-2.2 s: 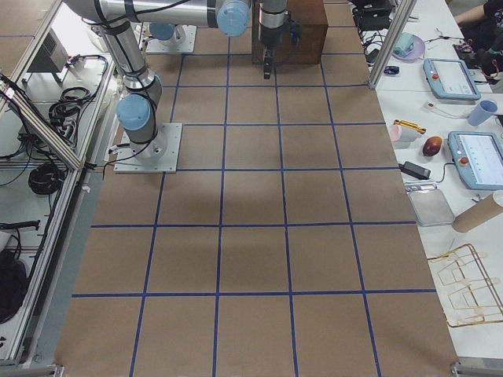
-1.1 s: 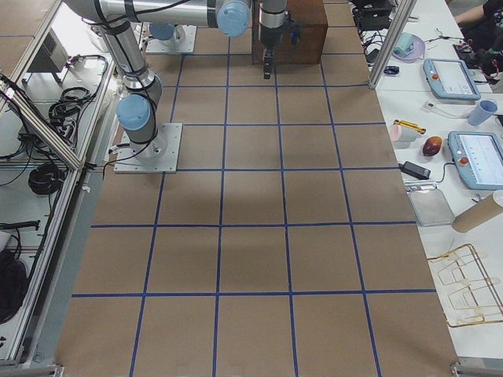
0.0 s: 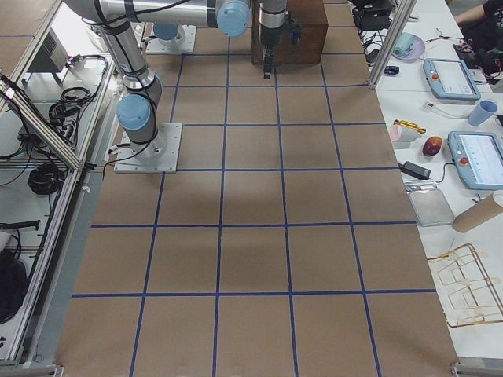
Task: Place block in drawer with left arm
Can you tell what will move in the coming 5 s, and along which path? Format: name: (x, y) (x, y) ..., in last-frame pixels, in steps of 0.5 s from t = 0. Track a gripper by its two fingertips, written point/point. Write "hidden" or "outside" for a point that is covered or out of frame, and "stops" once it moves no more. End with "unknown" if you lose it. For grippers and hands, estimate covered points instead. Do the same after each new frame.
robot's left gripper: outside outside outside outside outside outside (276, 2)/(279, 1) (275, 4)/(279, 3) stops

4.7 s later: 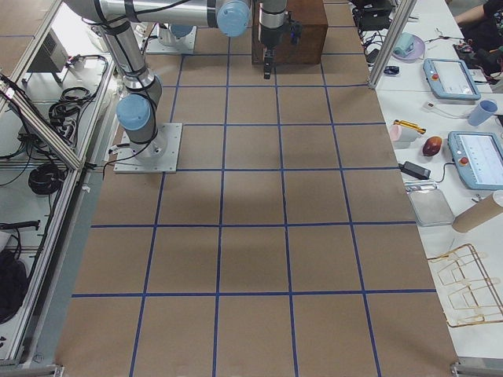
robot's left gripper: (274, 8)/(278, 7) (274, 6)/(277, 6) (273, 5)/(276, 6) (272, 3)/(276, 4) (271, 2)/(275, 4) outside/(274, 2) outside/(273, 1) outside stops

